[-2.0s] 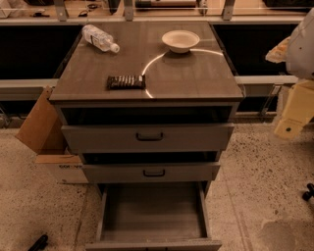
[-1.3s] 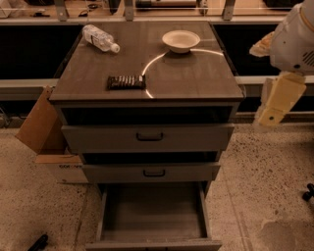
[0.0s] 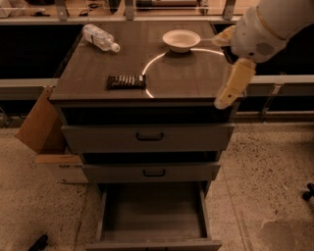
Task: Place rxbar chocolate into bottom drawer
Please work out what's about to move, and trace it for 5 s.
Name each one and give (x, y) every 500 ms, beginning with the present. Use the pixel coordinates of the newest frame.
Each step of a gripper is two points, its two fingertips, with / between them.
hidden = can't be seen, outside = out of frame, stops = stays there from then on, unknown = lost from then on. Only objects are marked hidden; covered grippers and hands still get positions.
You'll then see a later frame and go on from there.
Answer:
robot gripper with yellow fingers: (220, 105)/(213, 42) (206, 102)/(201, 44) (187, 105)/(187, 52) (178, 107)/(181, 56) (165, 101)/(170, 52) (150, 94)/(158, 49) (137, 93)/(149, 51) (128, 94)/(143, 55) (124, 93)/(140, 57) (122, 92)/(139, 60) (123, 92)/(137, 64)

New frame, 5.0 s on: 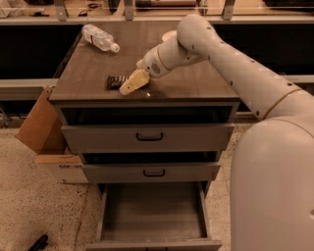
robot gripper with yellow fingers: (123, 92)/(137, 64) (123, 87)/(132, 68) (124, 84)/(130, 70) stops

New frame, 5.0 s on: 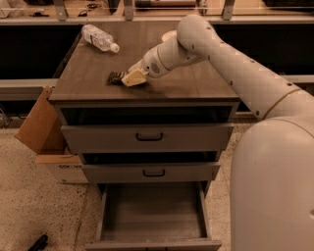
black rxbar chocolate bar: (127, 79) (127, 79) (126, 79) (126, 79) (126, 79) (125, 78) (122, 75) (120, 84) (124, 113) (126, 122) (132, 145)
robot gripper with yellow fingers: (125, 83)/(129, 71) (124, 83)/(129, 71) (123, 85)/(129, 71) (121, 92)/(137, 64) (120, 91)/(135, 65) (121, 84)/(130, 68) (119, 78)/(124, 66) (117, 89)/(121, 73) (124, 118)/(125, 102) (126, 127)/(128, 111) (132, 151)/(134, 133)

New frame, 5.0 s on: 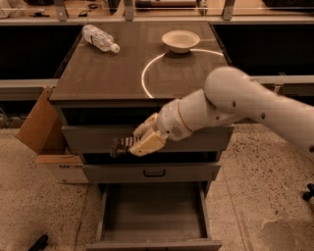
black rxbar chocolate bar: (132, 145) (137, 170) (139, 182) (140, 191) (140, 205) (140, 216) (137, 218) (142, 211) (145, 212) (147, 213) (147, 214)
robot gripper with yellow fingers: (132, 151)/(134, 133) (137, 177)/(140, 160) (139, 188)/(143, 172) (139, 195)/(143, 180) (140, 209)/(143, 196) (139, 220)/(143, 207) (136, 223)/(140, 209) (140, 216)/(144, 202) (144, 217)/(148, 203) (146, 217)/(150, 204) (145, 218)/(150, 206)

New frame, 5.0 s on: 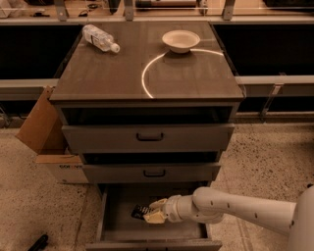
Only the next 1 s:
black rxbar chocolate bar: (147, 214) (151, 218) (164, 229)
robot gripper with yellow fingers: (145, 218)/(150, 206) (145, 218)/(153, 204) (146, 220)/(160, 200)

